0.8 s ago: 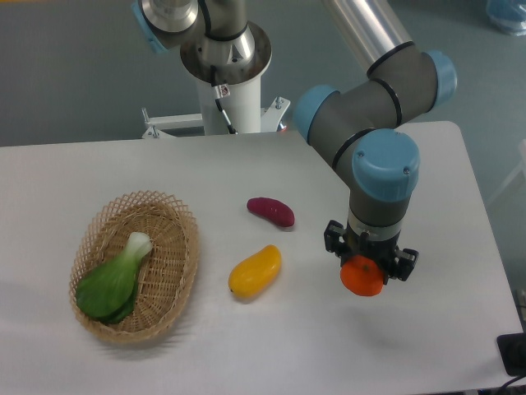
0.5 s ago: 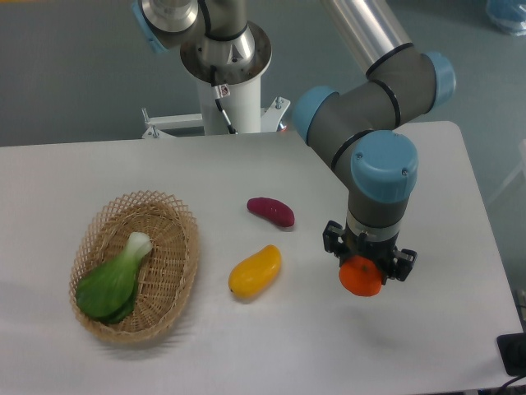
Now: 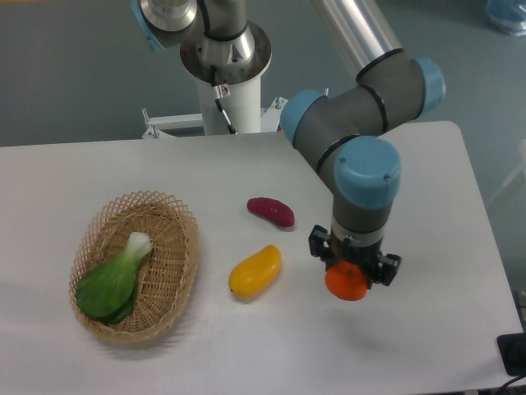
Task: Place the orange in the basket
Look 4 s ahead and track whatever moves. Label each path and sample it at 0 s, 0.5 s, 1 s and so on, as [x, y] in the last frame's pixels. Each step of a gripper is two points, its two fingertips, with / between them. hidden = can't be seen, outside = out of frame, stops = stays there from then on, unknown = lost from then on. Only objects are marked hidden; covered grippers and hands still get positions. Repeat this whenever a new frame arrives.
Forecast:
orange: [346, 280] [286, 287] [221, 292] [156, 292] [153, 297] [151, 299] [148, 301] stops
gripper: [366, 282]/[333, 269] [310, 288]/[281, 273] [237, 297]/[211, 280] [159, 294]/[138, 271] [138, 299]/[108, 269] [156, 302]/[121, 273] [274, 294]/[231, 274] [364, 274]/[318, 256] [382, 269]/[337, 249]

